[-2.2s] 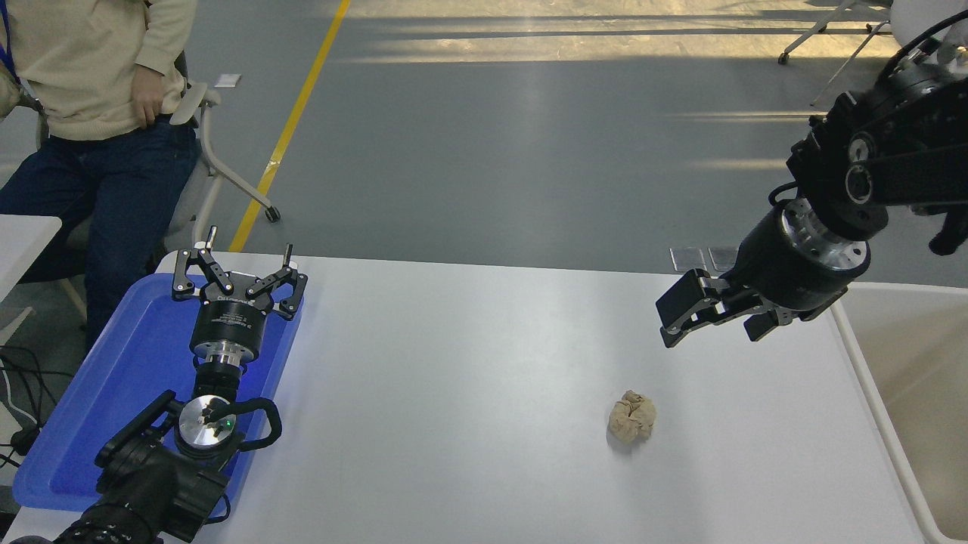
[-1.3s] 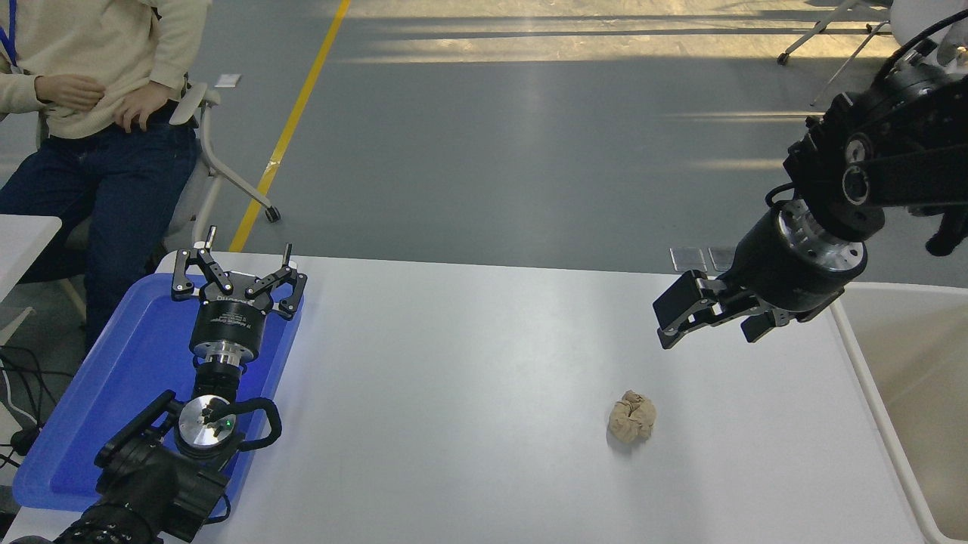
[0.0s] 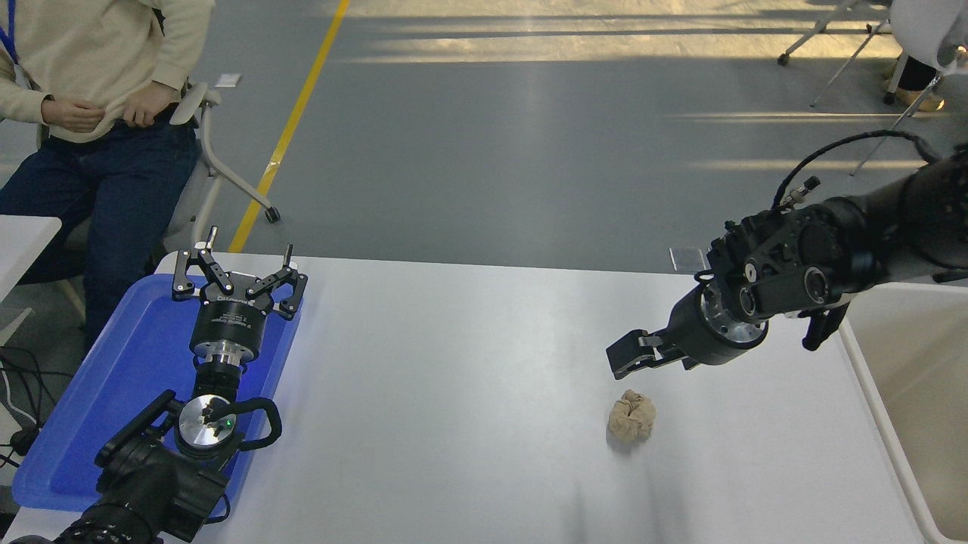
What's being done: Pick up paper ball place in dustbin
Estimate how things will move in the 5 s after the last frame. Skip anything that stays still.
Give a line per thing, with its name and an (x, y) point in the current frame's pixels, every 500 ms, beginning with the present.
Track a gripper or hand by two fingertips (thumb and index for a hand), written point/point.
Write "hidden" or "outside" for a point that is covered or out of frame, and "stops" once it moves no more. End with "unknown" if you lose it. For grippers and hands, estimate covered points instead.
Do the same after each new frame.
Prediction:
crumpled brown paper ball: (631, 417) (631, 417) (631, 417) (631, 417) (631, 417) (631, 417) (634, 417) (634, 413) (653, 387) (685, 349) (736, 294)
dark smartphone: hidden hidden (142, 106) (102, 79) (41, 39) (36, 42) (33, 33) stops
human hand on the left: (95, 103)/(106, 112) (94, 103)/(104, 111) (88, 104)/(99, 111) (65, 83)/(79, 92) (33, 50)/(53, 60) (30, 45)/(56, 56) (26, 37)/(50, 51) stops
human hand on the right: (127, 104)/(123, 122) (128, 108)/(121, 135) (122, 90)/(125, 111) (88, 54)/(90, 62) (39, 16)/(32, 9) (44, 36)/(14, 46) (43, 25)/(11, 38) stops
robot's right gripper: (618, 370)/(682, 362) (596, 384)/(653, 376) (597, 391)/(652, 385) (604, 401)/(658, 396) (606, 404)/(659, 399) (612, 409)/(664, 405) (619, 411)/(653, 409) (629, 405)/(630, 405) (633, 387)/(636, 387) (681, 334)/(686, 334) (727, 276)/(732, 275)

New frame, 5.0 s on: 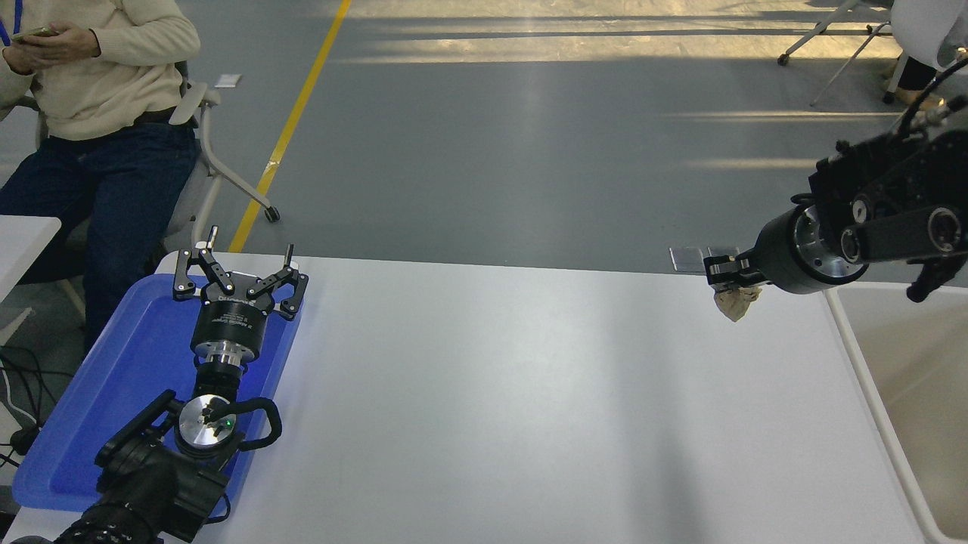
crumpled brown paper ball: (737, 296) (734, 268) (731, 292) (805, 309) (855, 313) hidden hidden hidden hidden (922, 407) (912, 411)
robot's right gripper: (726, 279)/(731, 278) (719, 249)/(728, 248) (698, 274)/(710, 274) (780, 288)/(793, 286) (883, 309)/(896, 308) outside outside outside (958, 386)/outside (899, 401)/(948, 409) (895, 394)/(965, 412)

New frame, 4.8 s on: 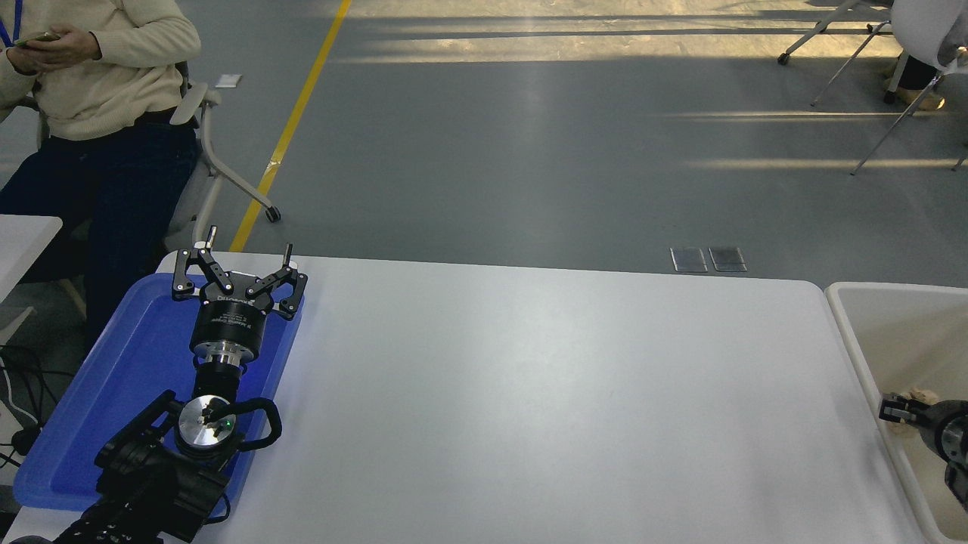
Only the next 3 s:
robot's right gripper: (893, 397)/(955, 413) (900, 383)/outside (891, 307)/(944, 346) (829, 242)/(838, 295) (720, 208)/(692, 260) (683, 219)/(634, 261) (703, 246)/(649, 281)

